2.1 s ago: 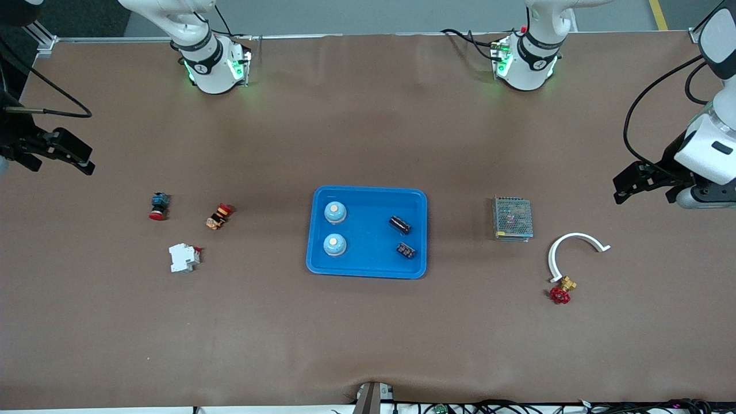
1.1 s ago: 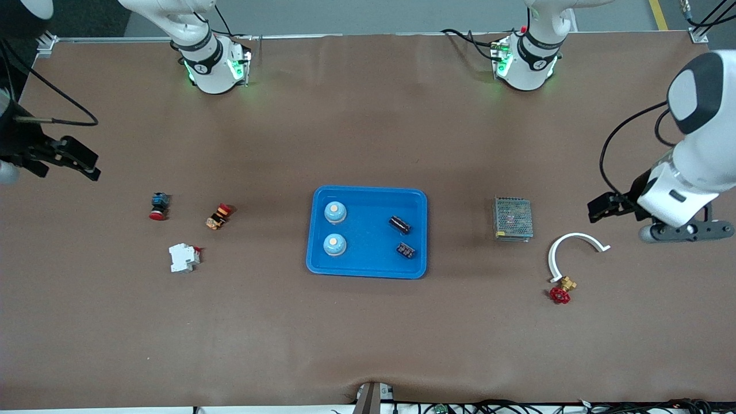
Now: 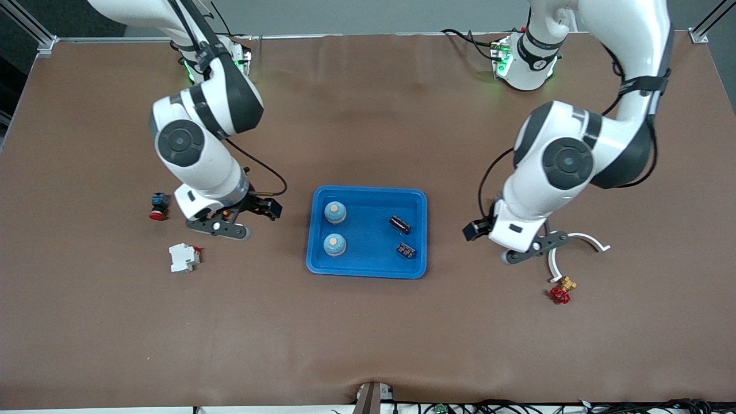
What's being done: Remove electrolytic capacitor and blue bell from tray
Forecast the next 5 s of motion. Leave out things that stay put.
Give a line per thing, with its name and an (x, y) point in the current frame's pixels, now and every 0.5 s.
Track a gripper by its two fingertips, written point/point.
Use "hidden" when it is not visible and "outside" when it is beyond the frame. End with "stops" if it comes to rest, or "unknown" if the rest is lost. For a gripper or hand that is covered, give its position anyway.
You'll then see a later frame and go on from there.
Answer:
blue bell: (335, 212) (335, 212) (335, 212) (335, 212) (335, 212) (335, 212) (335, 212) (334, 212) (332, 214) (292, 227) (236, 246)
robot's left gripper: (473, 237)/(507, 223) (444, 238)/(472, 218) (421, 257)/(439, 231) (407, 267)/(424, 242) (397, 266)/(414, 243) (392, 262)/(410, 239) (395, 262)/(412, 240) (396, 262)/(413, 240) (395, 260)/(412, 238) (397, 259)/(410, 242) (400, 256)/(406, 248)
robot's right gripper: (239, 210)/(273, 216) (286, 200)/(316, 208) (313, 196)/(342, 203) (320, 207)/(347, 215) (322, 209)/(349, 216) (321, 209)/(349, 216) (324, 209)/(351, 217) (330, 212)/(348, 217) (324, 211)/(344, 217) (279, 226)/(302, 228) (224, 247)/(248, 243)

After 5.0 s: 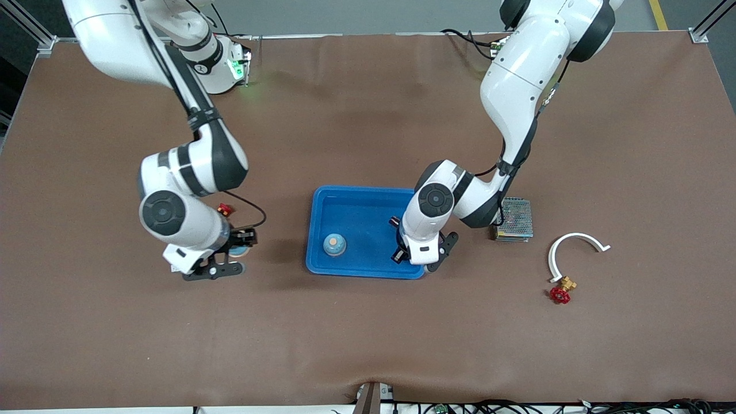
blue bell: (238, 246) (199, 247) (163, 249) (139, 252) (137, 253) (141, 251) stops
robot's left gripper: (400, 256)/(406, 248) (403, 261)/(409, 253) (425, 265)/(431, 256) (507, 275)/(516, 266) (579, 282)/(590, 276) (601, 281)/(612, 276) (586, 279)/(596, 274) (584, 276)/(593, 271) (582, 276)/(592, 271) (584, 282)/(610, 270) (590, 274)/(618, 257)
robot's right gripper: (227, 246)/(250, 243) (186, 248)/(209, 241) (150, 254)/(172, 244) (124, 259)/(146, 248) (127, 257)/(147, 247) (132, 255)/(151, 246) (135, 255)/(154, 246) (138, 256)/(157, 248) (130, 260)/(158, 247) (125, 266)/(154, 252) (140, 259)/(172, 250)

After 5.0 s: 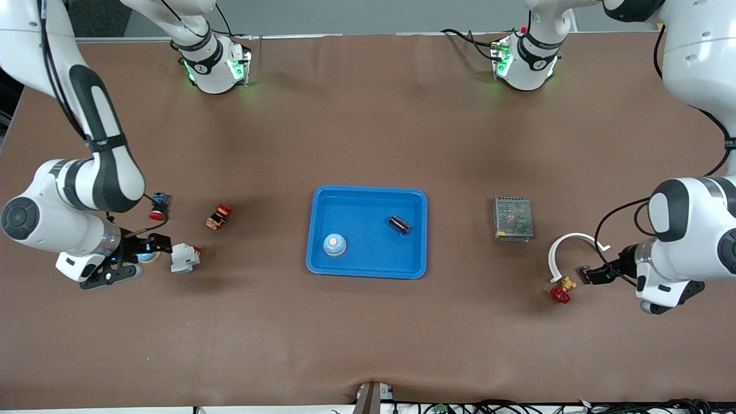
robot's left gripper: (591, 274)/(620, 257) (524, 268)/(550, 245) (471, 255)/(493, 228) (424, 246)/(442, 218) (393, 244)/(410, 217) (379, 241)/(395, 217) (383, 238)/(399, 214) (389, 235)/(404, 212) (394, 232)/(402, 220) (399, 229)/(404, 221) (418, 226)/(425, 217)
robot's right gripper: (138, 259)/(170, 250) (190, 242)/(223, 245) (191, 240)/(223, 245) (226, 231)/(259, 236) (274, 220)/(306, 227) (296, 236)/(326, 243) (313, 238)/(342, 244) (314, 238)/(343, 243) (322, 238)/(351, 244) stops

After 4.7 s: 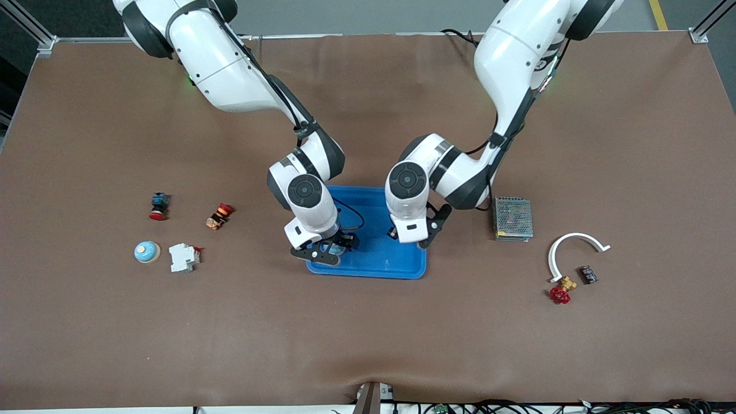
blue bell: (335, 244) (335, 244) (334, 244) (327, 247) (305, 253) (271, 261) (246, 264) (227, 261) (220, 258) (222, 255) (227, 253)
dark brown electrolytic capacitor: hidden hidden (543, 209) (637, 193) (618, 179) (586, 183) (573, 196) (567, 202) (566, 206) stops
robot's left gripper: (402, 228)/(407, 220) (442, 221)/(449, 212) (541, 209)/(552, 201) (644, 196)/(656, 192) (608, 182)/(619, 180) (584, 188)/(594, 186) (568, 201)/(577, 199) (563, 206)/(572, 204) (563, 209)/(573, 207) (573, 214)/(601, 208) (619, 203)/(651, 196)
robot's right gripper: (321, 242)/(350, 248) (325, 245)/(347, 249) (326, 246)/(346, 250) (318, 241)/(339, 246) (295, 247)/(317, 251) (259, 259)/(282, 258) (238, 266)/(260, 263) (214, 265)/(236, 261) (213, 260)/(233, 256) (210, 258)/(230, 254) (218, 257)/(237, 252)

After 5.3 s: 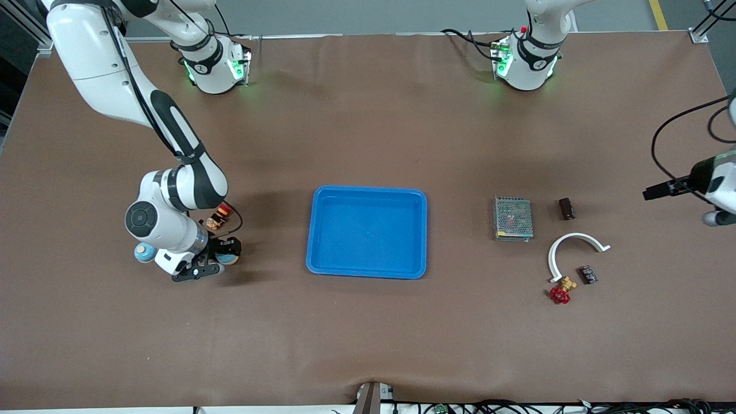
robot's left gripper: (647, 196)/(682, 188) (660, 193)/(700, 186) (673, 194)/(715, 188) (655, 195)/(701, 193) (626, 179)/(675, 179) (623, 180)/(672, 180) (633, 183)/(681, 182) (632, 188)/(680, 186) (625, 188)/(674, 186) (638, 191)/(685, 185) (667, 196)/(712, 186)
robot's right gripper: (217, 257)/(237, 253) (218, 258)/(237, 253) (218, 259)/(237, 255) (218, 259)/(238, 255) (218, 258)/(238, 254) (214, 258)/(242, 252) (206, 257)/(235, 250) (190, 268)/(223, 262) (146, 278)/(180, 276) (110, 278)/(148, 275) (80, 238)/(123, 234)

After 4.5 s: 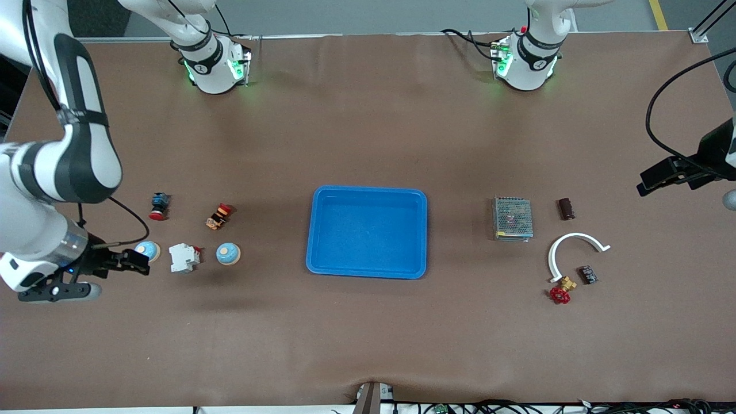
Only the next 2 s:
robot's left gripper: (641, 192)/(687, 186) (669, 196)/(714, 185) (668, 161)/(718, 154) (664, 160)/(713, 154) (659, 166)/(707, 160)
robot's right gripper: (108, 274)/(146, 272) (78, 234)/(121, 230) (52, 199)/(100, 196) (35, 168)/(86, 166) (31, 165)/(82, 165)

